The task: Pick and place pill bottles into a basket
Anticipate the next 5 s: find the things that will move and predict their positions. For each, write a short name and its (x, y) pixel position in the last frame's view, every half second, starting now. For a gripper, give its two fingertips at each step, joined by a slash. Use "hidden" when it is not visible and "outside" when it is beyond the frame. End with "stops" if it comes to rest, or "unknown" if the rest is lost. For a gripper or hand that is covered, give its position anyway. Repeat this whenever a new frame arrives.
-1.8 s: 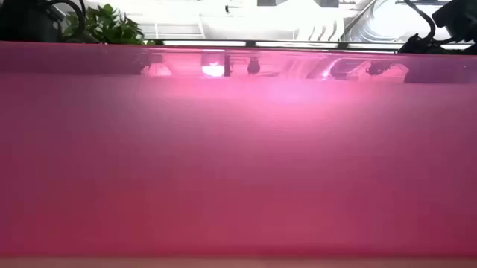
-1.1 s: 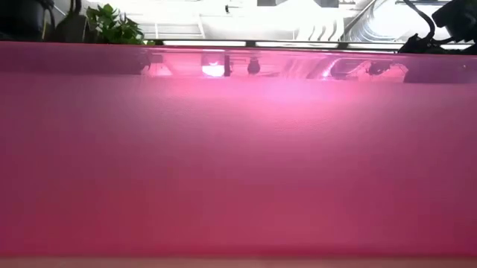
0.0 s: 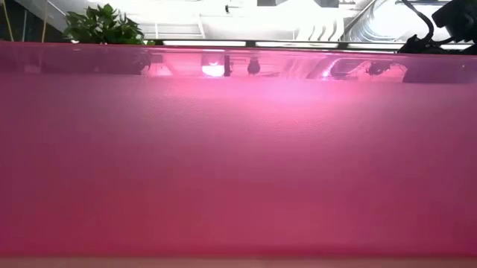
left gripper: outside outside outside outside outside (140, 11)/(146, 12) (123, 63)/(133, 63) (149, 71)/(161, 72) (155, 88)/(168, 88) (160, 104)/(179, 104) (160, 119)/(194, 119)
right gripper: (410, 93)/(421, 93) (410, 93)/(421, 93) (410, 93)/(421, 93) (412, 95)/(423, 95) (414, 97)/(426, 97) (419, 100)/(430, 100) stops

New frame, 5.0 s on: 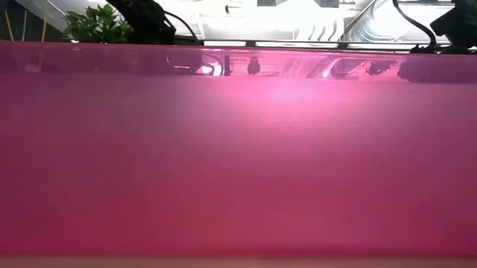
white pill bottle: hidden hidden hidden hidden hidden hidden hidden (194, 39) (201, 9) hidden hidden
left gripper: (160, 119)/(194, 119) (160, 125)/(201, 125) (160, 126)/(201, 126) (163, 127)/(198, 127) (167, 127)/(196, 127) (168, 127)/(195, 127) (172, 92)/(194, 87) (176, 48)/(193, 37) outside outside outside

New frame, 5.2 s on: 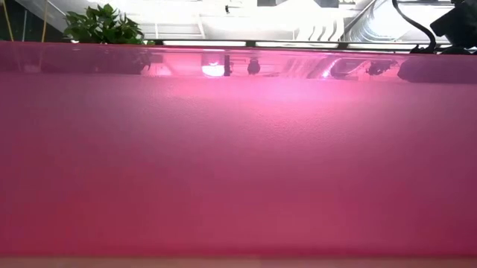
left gripper: outside outside outside outside outside outside (247, 24)/(273, 15) (261, 55)/(289, 49) (275, 87)/(304, 83) (287, 114)/(318, 113) (282, 121)/(328, 120)

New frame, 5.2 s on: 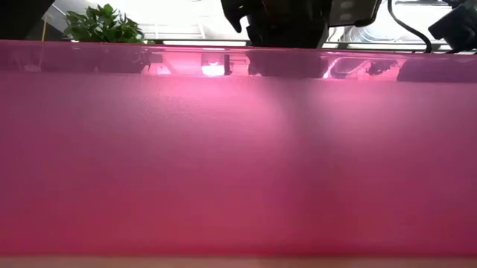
left gripper: (279, 123)/(332, 123) (285, 98)/(325, 97) outside outside outside outside outside outside outside (160, 9)/(165, 9) (168, 17)/(173, 11)

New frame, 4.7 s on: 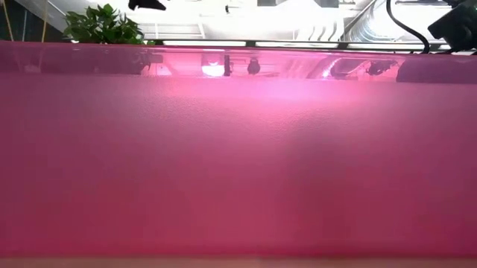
left gripper: (160, 9)/(165, 9) (174, 22)/(178, 12) (175, 36)/(181, 31) (175, 50)/(182, 47) (173, 62)/(180, 61) (171, 74)/(178, 74) (176, 89)/(186, 89) (179, 98)/(192, 98) (179, 109)/(200, 109) (176, 115)/(207, 115) (178, 124)/(215, 124)

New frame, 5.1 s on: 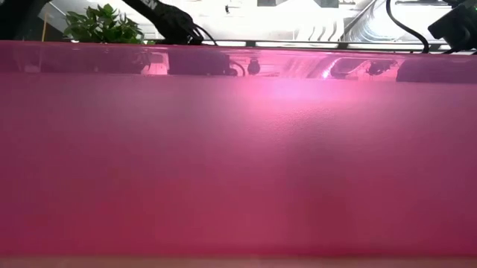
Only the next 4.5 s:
left gripper: (179, 127)/(216, 127) (183, 130)/(220, 130) (183, 130)/(220, 130) (183, 130)/(220, 130) (182, 132)/(219, 132) (181, 136)/(218, 136) (180, 138)/(216, 138) (182, 138)/(213, 138) stops

